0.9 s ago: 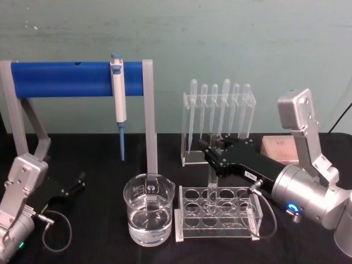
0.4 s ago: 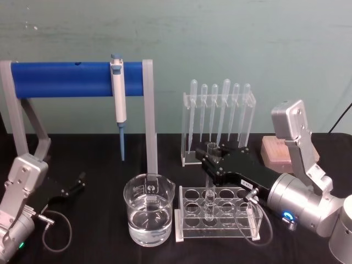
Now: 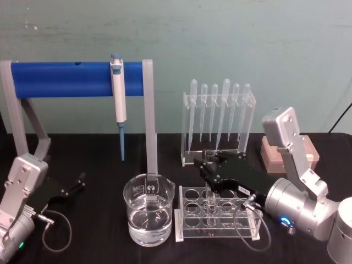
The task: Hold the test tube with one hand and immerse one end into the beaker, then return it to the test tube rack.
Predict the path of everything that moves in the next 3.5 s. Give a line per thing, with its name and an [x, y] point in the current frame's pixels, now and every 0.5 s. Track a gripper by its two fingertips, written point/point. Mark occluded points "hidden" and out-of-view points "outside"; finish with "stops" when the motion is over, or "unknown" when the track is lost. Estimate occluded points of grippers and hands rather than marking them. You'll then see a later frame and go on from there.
glass test tube: [211, 188] [209, 193] [206, 196] stops
robot's right gripper: [197, 160]/[204, 155] [195, 165]/[201, 160] [191, 170]/[198, 164] [194, 155]/[214, 138] [262, 138]/[297, 125] [274, 169]/[309, 155] stops

